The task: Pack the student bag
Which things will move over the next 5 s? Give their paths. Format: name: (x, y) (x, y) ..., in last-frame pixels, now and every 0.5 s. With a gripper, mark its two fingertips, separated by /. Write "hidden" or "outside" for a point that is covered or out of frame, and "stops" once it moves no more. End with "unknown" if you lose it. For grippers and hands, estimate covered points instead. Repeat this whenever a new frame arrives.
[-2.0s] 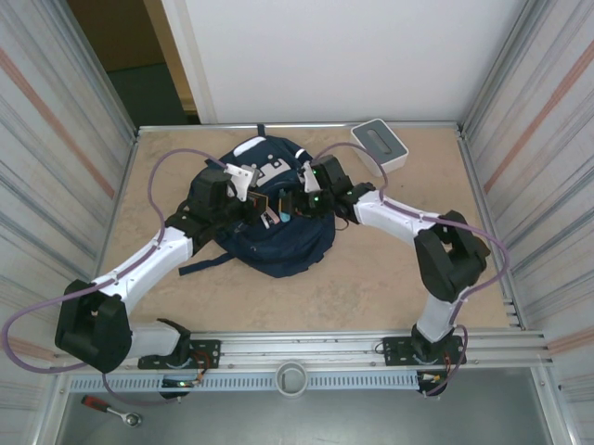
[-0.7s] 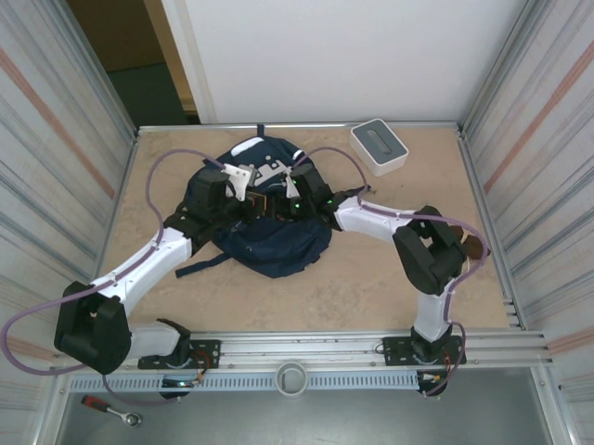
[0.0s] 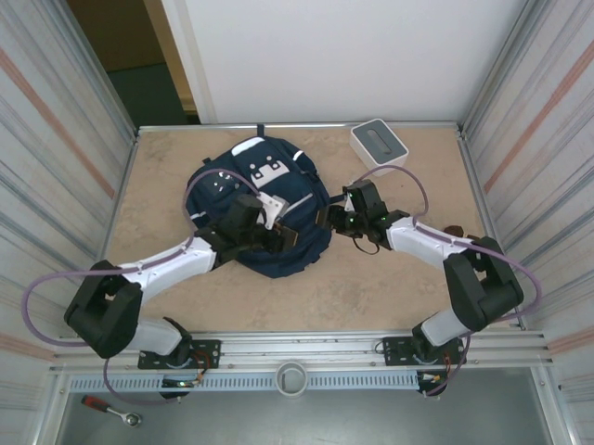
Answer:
navy blue backpack: (261, 207) (261, 207) (262, 207) (271, 211) (276, 218) (276, 218) (276, 218) (275, 216) stops
robot's left gripper: (281, 227)/(295, 235) (215, 207)/(239, 207) (231, 214)/(245, 212) (270, 236)/(283, 238) (276, 238)/(291, 240) (280, 237)/(289, 238) (280, 236)/(288, 238) (279, 235)/(285, 235) (278, 233)/(279, 233) (274, 231)/(275, 231) (260, 215)/(275, 224)
robot's right gripper: (320, 219)/(334, 223) (320, 224)/(330, 227) (326, 214)/(332, 216) (334, 186)/(339, 188) (336, 200)/(351, 201) (305, 257)/(316, 252) (301, 255)/(311, 252) (305, 251)/(307, 250) (309, 248)/(310, 248) (321, 242)/(322, 242) (315, 242)/(316, 241)

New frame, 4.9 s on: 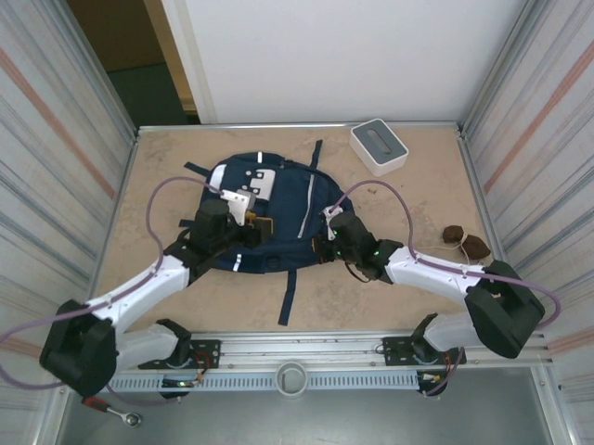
navy blue backpack: (273, 213) (272, 213) (269, 213) (267, 213) (263, 211) (257, 213) (254, 215) (254, 216) stops
robot's left gripper: (257, 217)/(271, 223) (282, 224)/(292, 245) (293, 232)/(295, 241) (283, 231)/(283, 233) (264, 217)/(272, 233) (263, 221)/(274, 246) (272, 234)/(273, 236) (266, 228)/(270, 238) (272, 223)/(281, 244) (270, 230)/(270, 232) (258, 218)/(269, 237)
robot's right gripper: (316, 240)/(317, 240) (313, 241)/(314, 241) (312, 241)/(313, 241) (318, 227)/(318, 227) (308, 229)/(309, 229) (284, 237)/(285, 237) (291, 233)/(291, 233) (302, 223)/(302, 223) (294, 229)/(294, 229) (299, 226)/(299, 226) (302, 225)/(302, 225)

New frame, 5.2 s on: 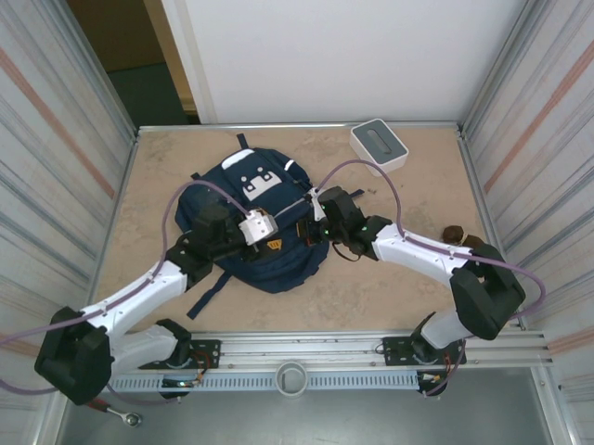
navy blue backpack: (254, 220) (253, 222) (252, 224) (250, 226) (252, 229) (256, 231) (256, 230) (256, 230) (261, 230) (275, 229) (278, 227)
robot's left gripper: (269, 218)/(279, 241) (276, 228)/(277, 230) (262, 223)/(270, 236) (278, 225)/(284, 240) (277, 237)/(277, 239) (280, 238)/(281, 240) (281, 238)/(281, 240) (281, 239)/(281, 241) (281, 238)/(282, 241) (282, 231)/(286, 248) (231, 191)/(258, 211)
robot's right gripper: (299, 227)/(300, 227) (301, 226)/(301, 226) (304, 226)/(304, 226) (296, 232)/(296, 232) (303, 229)/(303, 229) (304, 225)/(304, 225) (304, 225)/(308, 225) (324, 208)/(335, 210) (314, 197)/(315, 197) (338, 208)/(345, 210) (366, 190)/(400, 191)

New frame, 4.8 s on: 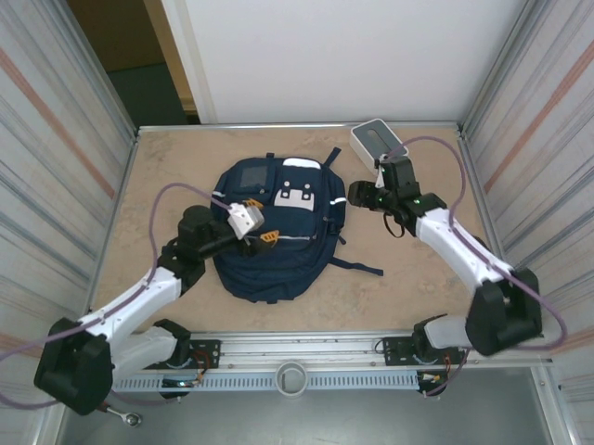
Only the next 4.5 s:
robot's left gripper: (263, 208)/(277, 232) (175, 203)/(211, 207) (158, 223)/(191, 217) (168, 216)/(200, 212) (177, 206)/(208, 205) stops
robot's right gripper: (353, 192)/(374, 194) (402, 197)/(439, 206) (411, 215)/(445, 223) (399, 209)/(432, 212) (397, 207)/(428, 209) stops

